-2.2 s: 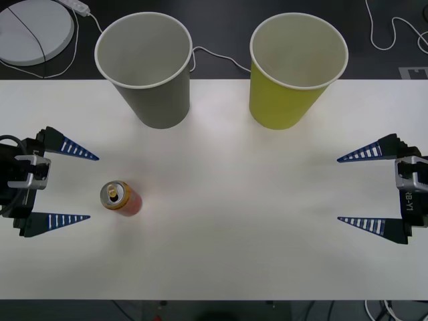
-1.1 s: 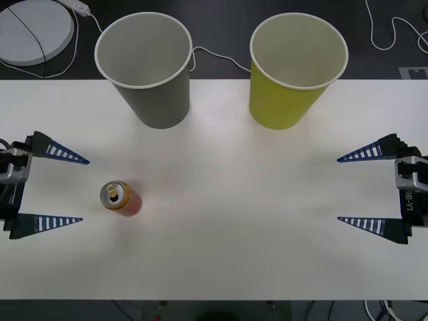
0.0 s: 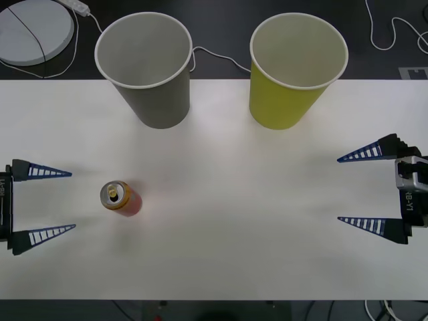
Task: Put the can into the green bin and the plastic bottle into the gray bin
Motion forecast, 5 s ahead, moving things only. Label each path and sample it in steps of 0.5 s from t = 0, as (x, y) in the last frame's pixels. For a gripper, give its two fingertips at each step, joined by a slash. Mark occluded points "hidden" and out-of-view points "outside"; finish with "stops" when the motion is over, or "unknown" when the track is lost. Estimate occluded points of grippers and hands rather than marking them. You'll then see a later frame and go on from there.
red and gold drink can: (121, 198) (121, 198) (121, 198) (121, 198) (121, 198) (121, 198) (121, 198) (110, 193) (98, 187) (85, 180) (68, 169)
robot's left gripper: (74, 225)/(72, 178) (84, 229)/(76, 184) (97, 228)/(86, 186) (112, 223)/(101, 183) (127, 220)/(114, 180) (141, 213)/(128, 175) (144, 207)/(134, 179) (139, 197)/(136, 188) (125, 193)/(122, 183) (100, 186)/(99, 176) (78, 172)/(77, 162)

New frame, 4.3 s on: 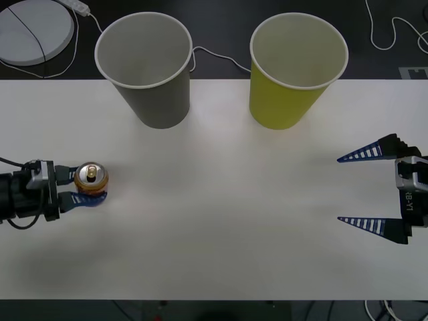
red and gold drink can: (91, 184) (74, 172) (61, 159) (80, 135) (104, 109) (157, 69) (224, 25) (287, 4) (309, 13) (303, 35) (282, 84)
robot's left gripper: (108, 189)/(106, 179) (84, 176)/(83, 167) (74, 172)/(75, 161) (92, 155)/(91, 143) (120, 122)/(118, 111) (171, 85)/(167, 74) (234, 39)/(229, 30) (297, 10)/(288, 2) (317, 21)/(308, 13) (331, 28)/(306, 5) (306, 21)/outside

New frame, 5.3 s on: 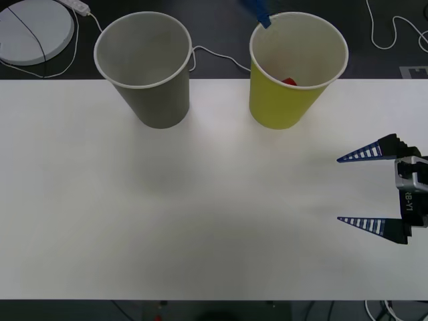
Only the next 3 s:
robot's left gripper: (264, 23)/outside (180, 51)/(169, 11) (121, 85)/(114, 40) (77, 142)/(75, 89) (64, 188)/(69, 134) (69, 208)/(76, 154) (72, 213)/(79, 160)

